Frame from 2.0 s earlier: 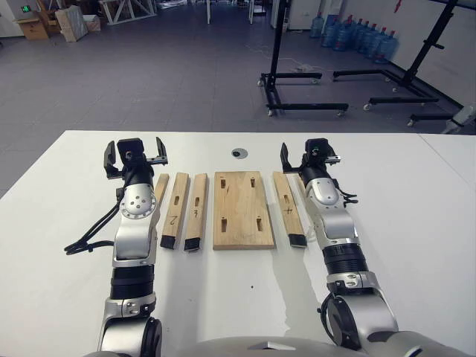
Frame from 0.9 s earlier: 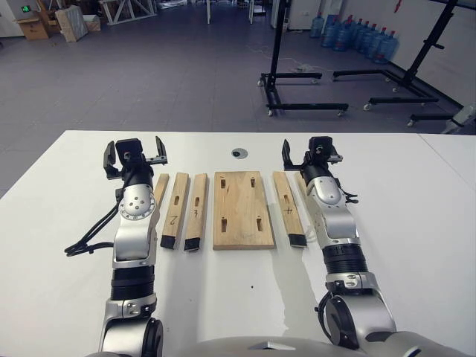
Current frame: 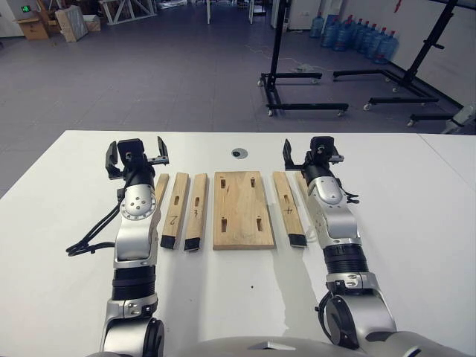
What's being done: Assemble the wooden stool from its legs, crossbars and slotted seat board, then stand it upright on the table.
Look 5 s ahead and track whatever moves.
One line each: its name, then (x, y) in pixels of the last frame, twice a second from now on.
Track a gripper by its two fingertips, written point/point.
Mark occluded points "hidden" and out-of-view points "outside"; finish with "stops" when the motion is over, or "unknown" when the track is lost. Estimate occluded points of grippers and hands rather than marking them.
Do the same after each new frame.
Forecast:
short wooden crossbar: hidden (329, 189) (329, 189) (329, 189) (317, 174) (289, 136) (269, 128) (253, 140) (237, 151) (231, 157) (215, 160)
left gripper: (115, 141)/(159, 136) (111, 153)/(158, 146) (112, 152)/(159, 145) (114, 154)/(161, 145) (134, 145)/(176, 137) (181, 122)/(210, 113) (204, 116)/(226, 109) (212, 122)/(228, 116) (219, 128)/(231, 124) (227, 137)/(235, 134) (210, 142)/(217, 139)
right gripper: (287, 139)/(331, 141) (340, 161)/(384, 152) (324, 193)/(361, 185) (324, 193)/(348, 188) (313, 180)/(328, 175) (288, 145)/(301, 139) (269, 139)/(281, 131) (254, 151)/(265, 142) (238, 163)/(248, 153) (232, 168)/(242, 158) (236, 171)/(248, 159)

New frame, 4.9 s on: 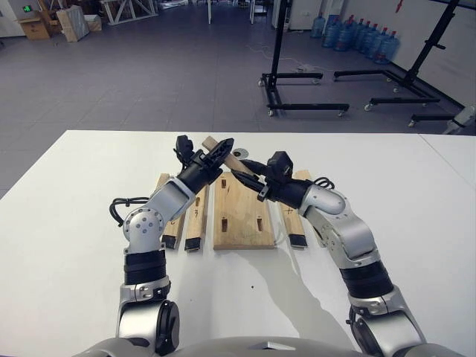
short wooden crossbar: (231, 160) (152, 161) (156, 171) (160, 175) (164, 179) (168, 184) (169, 185) stops
left gripper: (227, 141)/(234, 138) (145, 145)/(152, 142) (150, 155)/(158, 152) (155, 160)/(163, 157) (159, 164)/(168, 162) (164, 168)/(173, 167) (164, 170)/(173, 168) (164, 171)/(174, 170) (166, 183)/(177, 181) (161, 186)/(181, 184) (144, 144)/(180, 142)
right gripper: (231, 170)/(241, 160) (255, 175)/(274, 157) (248, 178)/(274, 164) (247, 179)/(273, 165) (246, 180)/(272, 166) (245, 181)/(271, 167) (245, 182)/(271, 168) (244, 183)/(270, 168) stops

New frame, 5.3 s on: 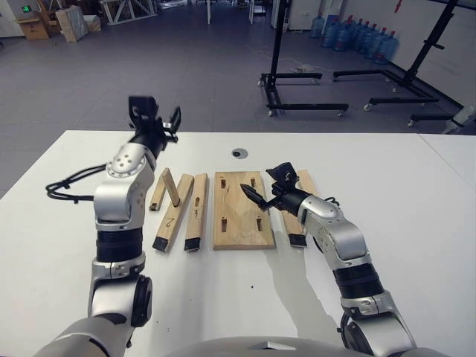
short wooden crossbar: (170, 187) (170, 187) (170, 187) (171, 188) (172, 188) (170, 188) (165, 186) (155, 119) (177, 112) (202, 121) (208, 125)
wooden leg marked 2: (173, 212) (173, 212) (173, 212) (173, 212) (173, 212) (173, 212) (170, 211) (180, 152) (212, 139) (242, 143) (247, 146)
left gripper: (135, 109)/(178, 107) (115, 130)/(165, 129) (103, 153)/(157, 153) (122, 184)/(168, 187) (141, 215)/(180, 221) (151, 221)/(177, 225) (154, 220)/(173, 223) (165, 165)/(183, 168) (196, 161)/(210, 162) (226, 170)/(235, 170) (230, 174)/(240, 174)
right gripper: (240, 184)/(266, 170) (255, 180)/(282, 167) (266, 176)/(294, 166) (262, 180)/(290, 169) (259, 184)/(286, 173) (257, 184)/(284, 173) (255, 184)/(282, 173) (262, 166)/(288, 160) (263, 143)/(280, 131) (257, 123)/(267, 105) (244, 117)/(256, 97)

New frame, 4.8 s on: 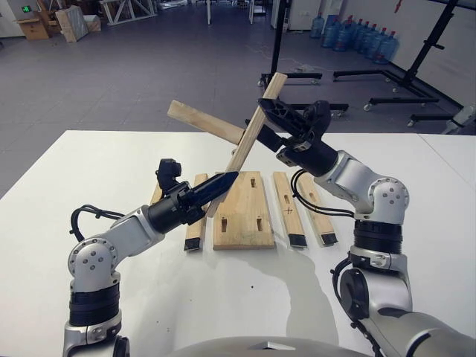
short wooden crossbar: (207, 123) (210, 127) (211, 126) (225, 127) (240, 124) (245, 119) (233, 147) (235, 150) (237, 148) (236, 149) (237, 153)
wooden leg marked 2: (246, 144) (249, 150) (251, 150) (262, 147) (271, 136) (271, 126) (263, 149) (264, 152) stops
left gripper: (229, 173)/(239, 173) (232, 177)/(242, 177) (233, 178)/(242, 178) (217, 158)/(229, 156) (195, 140)/(209, 135) (184, 147)/(202, 140) (187, 150)/(205, 143) (189, 150)/(207, 144) (191, 150)/(209, 144) (192, 151)/(212, 145) (194, 152)/(213, 146)
right gripper: (245, 120)/(259, 100) (242, 114)/(252, 94) (242, 113)/(247, 103) (256, 116)/(257, 108) (263, 116)/(264, 108) (255, 112)/(265, 104) (244, 147)/(249, 132) (244, 150)/(250, 135) stops

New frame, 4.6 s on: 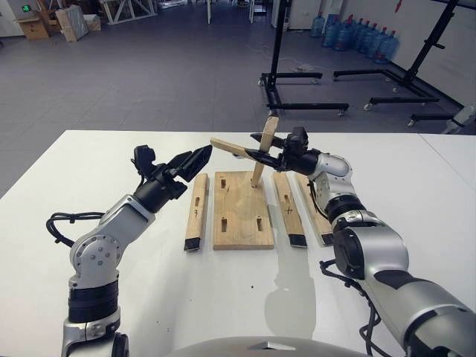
short wooden crossbar: (236, 150) (237, 154) (238, 158) (239, 163) (240, 163) stops
wooden leg marked 2: (265, 152) (266, 155) (267, 158) (269, 161) (270, 164) (272, 166) stops
slotted wooden seat board: (242, 210) (239, 216) (236, 221) (234, 227) (231, 228) (229, 229) stops
left gripper: (193, 151)/(212, 146) (194, 152)/(213, 147) (195, 152)/(215, 147) (196, 153)/(216, 148) (197, 154)/(217, 149) (197, 154)/(217, 149) (193, 155)/(214, 149) (171, 158)/(193, 147) (148, 161)/(172, 145) stops
right gripper: (245, 150)/(251, 135) (247, 153)/(252, 139) (249, 156)/(253, 143) (251, 159)/(254, 147) (251, 171)/(255, 157) (250, 183)/(256, 167) (254, 193)/(264, 178) (277, 200)/(299, 190) (301, 207)/(334, 201) (304, 214)/(337, 209) (312, 217)/(333, 213)

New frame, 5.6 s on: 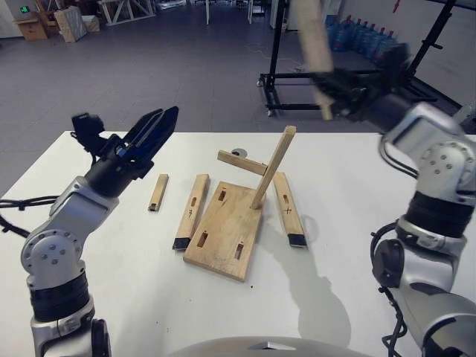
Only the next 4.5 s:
wooden leg marked 2: (273, 167) (274, 167) (274, 167) (274, 167) (274, 167) (274, 167) (274, 167) (274, 167) (273, 162) (271, 155)
slotted wooden seat board: (227, 231) (227, 231) (227, 231) (227, 231) (227, 231) (227, 231) (227, 231) (227, 231) (240, 230) (256, 228)
wooden leg marked 1: (315, 46) (222, 121) (215, 140) (215, 143) (213, 148) (204, 151) (192, 144) (181, 138) (184, 142) (187, 147)
left gripper: (162, 109)/(178, 107) (206, 115)/(211, 109) (212, 111)/(210, 97) (216, 115)/(215, 104) (214, 119)/(215, 111) (204, 125)/(209, 122) (194, 121)/(203, 122) (184, 118)/(198, 123) (186, 123)/(201, 127) (189, 128)/(203, 132)
right gripper: (310, 77)/(328, 71) (240, 161)/(253, 146) (235, 178)/(247, 162) (235, 180)/(246, 164) (241, 182)/(250, 165) (270, 185)/(274, 158) (240, 216)/(250, 180) (211, 248)/(226, 202) (238, 251)/(240, 207) (271, 254)/(257, 213)

